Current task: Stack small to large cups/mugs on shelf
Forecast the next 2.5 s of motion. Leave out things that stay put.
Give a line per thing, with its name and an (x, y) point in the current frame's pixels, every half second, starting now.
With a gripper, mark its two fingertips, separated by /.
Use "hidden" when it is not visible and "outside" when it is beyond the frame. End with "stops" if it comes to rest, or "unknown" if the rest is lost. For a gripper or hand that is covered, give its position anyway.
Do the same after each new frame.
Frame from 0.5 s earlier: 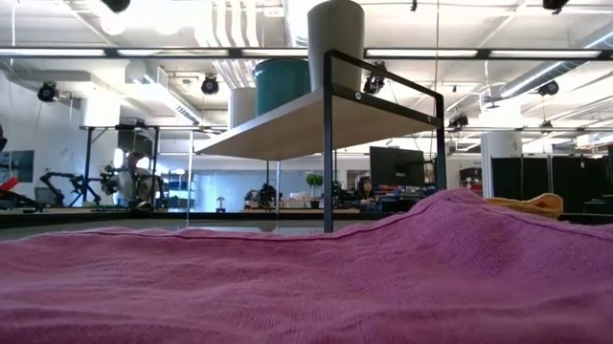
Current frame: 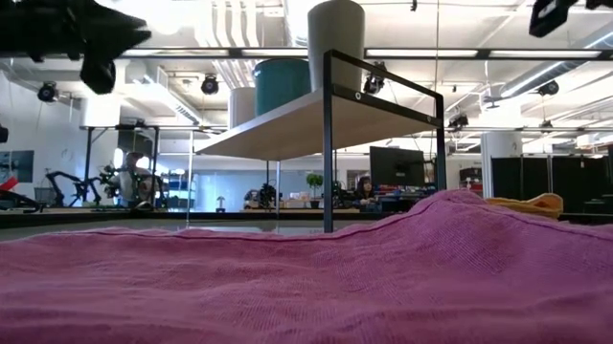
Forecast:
robot's left gripper: (152, 35)/(149, 26) (161, 99)/(161, 92) (165, 124)/(165, 117) (166, 133)/(166, 127) stops
robot's right gripper: outside (505, 9)/(505, 9) (494, 80)/(494, 80) (493, 86)/(493, 86) stops

